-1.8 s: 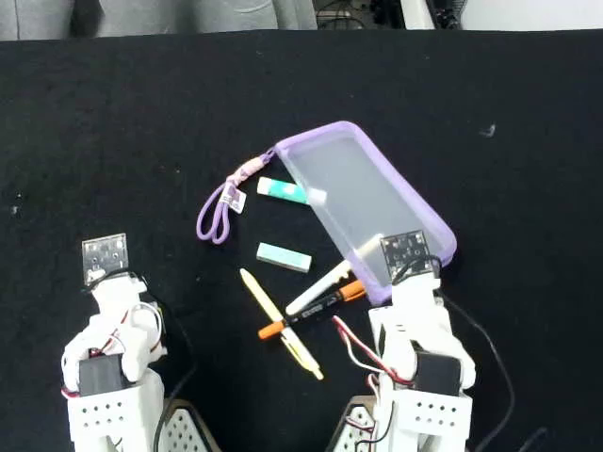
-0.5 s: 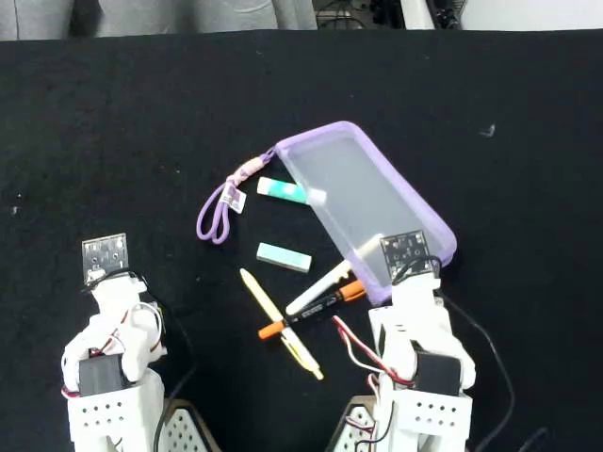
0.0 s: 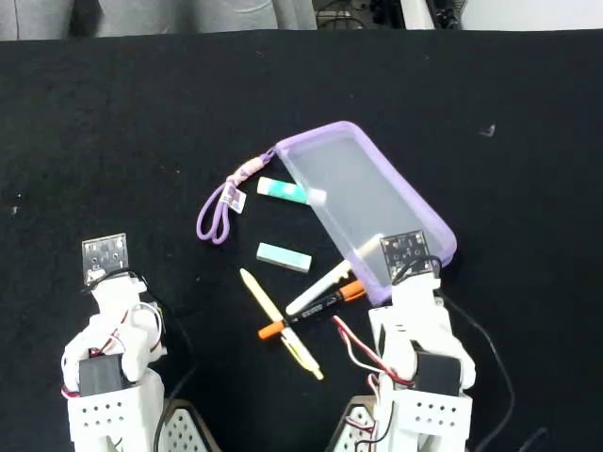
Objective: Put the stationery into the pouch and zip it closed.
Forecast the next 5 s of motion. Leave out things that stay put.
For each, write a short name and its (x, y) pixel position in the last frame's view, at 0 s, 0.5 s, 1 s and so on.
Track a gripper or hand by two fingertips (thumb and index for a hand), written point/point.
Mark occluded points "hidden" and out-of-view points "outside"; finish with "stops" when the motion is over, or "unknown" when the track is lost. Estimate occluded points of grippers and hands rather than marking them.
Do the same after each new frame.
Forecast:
purple translucent zip pouch: (366, 208) (364, 201) (362, 194) (363, 192) (364, 193) (367, 193) (372, 190) (377, 186) (392, 181) (396, 180) (397, 180)
right gripper: (399, 288)/(407, 287) (402, 282)/(410, 281) (405, 276)/(414, 274) (389, 231)/(405, 228) (370, 176)/(392, 171) (350, 142)/(379, 134) (339, 153)/(370, 141) (343, 183)/(368, 169) (407, 201)/(427, 189) (403, 183)/(426, 170) (373, 157)/(403, 143)

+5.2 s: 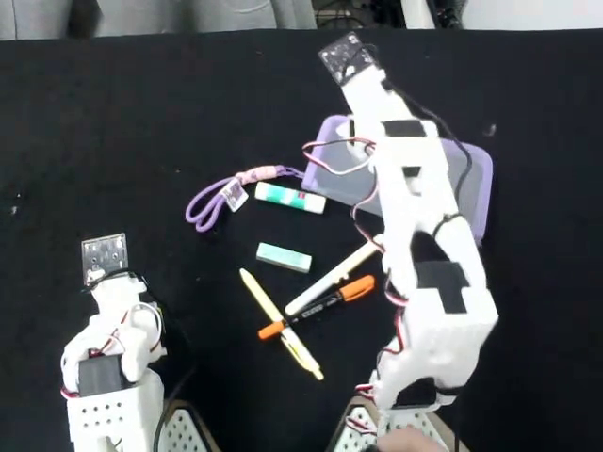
purple translucent zip pouch: (398, 180) (398, 180) (397, 182) (416, 180) (436, 179) (437, 179) (441, 180) (457, 189) (483, 210) (510, 231) (519, 240)
green and white glue stick: (290, 198) (290, 198) (290, 198) (297, 194) (303, 189) (303, 189) (303, 189) (310, 191) (326, 195) (343, 200) (350, 202)
right gripper: (362, 147)/(394, 132) (343, 158)/(375, 139) (379, 162)/(398, 149) (414, 169)/(432, 156) (449, 175)/(465, 164) (374, 143)/(402, 122) (355, 156)/(382, 135) (360, 169)/(384, 149) (373, 178)/(398, 162) (387, 188)/(411, 176) (391, 191)/(415, 180)
human hand: (379, 450)/(367, 448) (351, 450)/(337, 448) outside outside outside (384, 449)/(359, 436) (353, 446)/(321, 429) outside outside outside outside

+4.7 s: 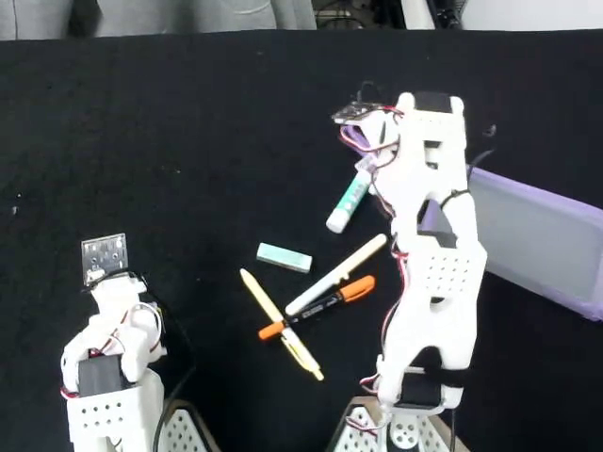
purple translucent zip pouch: (520, 239) (519, 240) (518, 240) (518, 240) (516, 231) (504, 203) (472, 156) (436, 104) (427, 101) (441, 125) (470, 143)
right gripper: (392, 192)/(416, 181) (391, 190)/(414, 180) (391, 189)/(411, 181) (394, 191)/(405, 187) (404, 156)/(413, 153) (410, 90)/(419, 87) outside outside outside (493, 15)/(503, 14) (586, 70)/(595, 70)

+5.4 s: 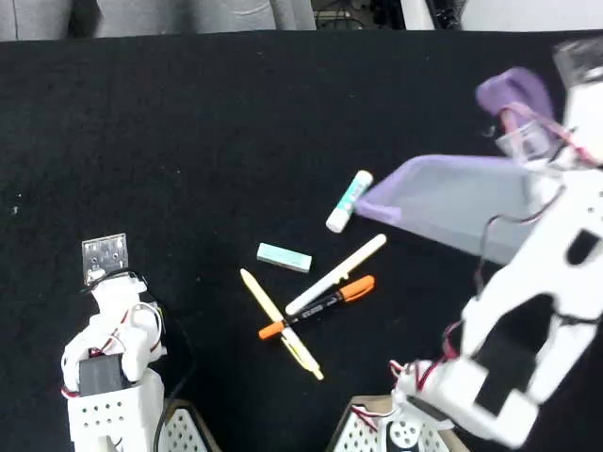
purple translucent zip pouch: (457, 205) (442, 207) (427, 209) (414, 209) (410, 207) stops
green and white glue stick: (350, 202) (336, 194) (322, 186) (311, 180) stops
left gripper: (117, 299)/(124, 299) (125, 296)/(133, 296) (133, 293)/(142, 293) (149, 288)/(161, 291) (198, 276)/(220, 289) (247, 263)/(279, 288) (291, 256)/(332, 291) (302, 248)/(340, 280) (301, 232)/(339, 257) (309, 223)/(350, 244) (321, 224)/(360, 245)
right gripper: (558, 171)/(568, 169) (497, 191)/(507, 187) (435, 210)/(445, 206) (385, 225)/(394, 220) (376, 226)/(385, 221) (367, 227)/(376, 221) (361, 227)/(371, 221) stops

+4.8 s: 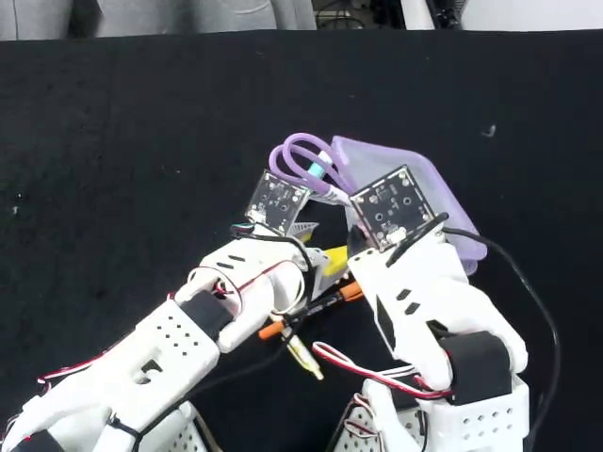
purple translucent zip pouch: (407, 204) (410, 204) (409, 204) (406, 202) (403, 196) (403, 186) (393, 179) (377, 176) (361, 173) (374, 186) (382, 184)
left gripper: (319, 223)/(359, 245) (322, 225)/(363, 246) (331, 228)/(367, 254) (333, 231)/(369, 258) (328, 224)/(364, 250) (333, 215)/(354, 231) (324, 206)/(335, 214) (303, 194)/(311, 201) (283, 183)/(286, 187) (310, 220)/(317, 225) (332, 219)/(338, 225)
right gripper: (361, 227)/(370, 221) (361, 227)/(370, 221) (361, 227)/(370, 221) (361, 227)/(371, 221) (361, 227)/(371, 221) (361, 226)/(370, 220) (379, 225)/(389, 220) (410, 226)/(420, 222) (441, 226)/(451, 223) stops

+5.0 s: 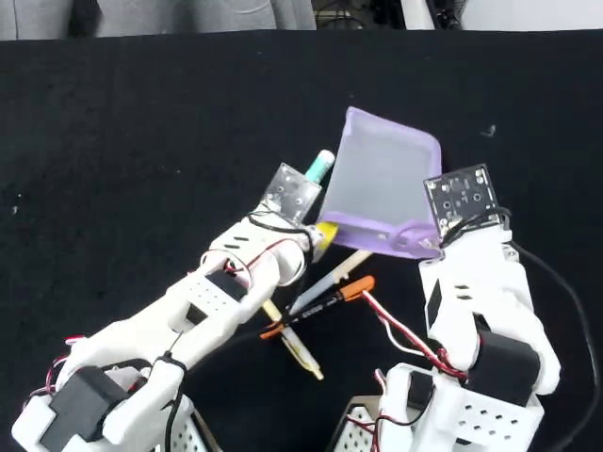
purple translucent zip pouch: (382, 184) (411, 179) (388, 156) (331, 71) (199, 74) (158, 126) (156, 132) (158, 133) (165, 137) (187, 137) (216, 136)
white pen: (336, 274) (336, 274) (336, 274) (336, 274) (336, 274) (336, 274) (337, 272) (338, 262) (343, 236) (358, 159) (329, 68)
mint green eraser: hidden (284, 257) (284, 257) (284, 257) (284, 257) (284, 257) (283, 257) (282, 254) (274, 233) (267, 226) (266, 224)
left gripper: (332, 219)/(338, 225) (350, 196)/(356, 202) (336, 161)/(343, 167) (275, 69)/(283, 74) (140, 68)/(148, 71) (96, 123)/(104, 126) (98, 134)/(107, 137) (99, 135)/(108, 138) (105, 138)/(113, 141) (126, 138)/(134, 140) (156, 136)/(164, 139)
right gripper: (443, 227)/(453, 224) (443, 227)/(453, 224) (448, 225)/(492, 219) (452, 224)/(536, 227) (401, 220)/(472, 200) (353, 253)/(393, 228) (351, 274)/(374, 243) (352, 265)/(359, 245) (356, 245)/(357, 233) (369, 178)/(378, 168) (335, 102)/(348, 95)

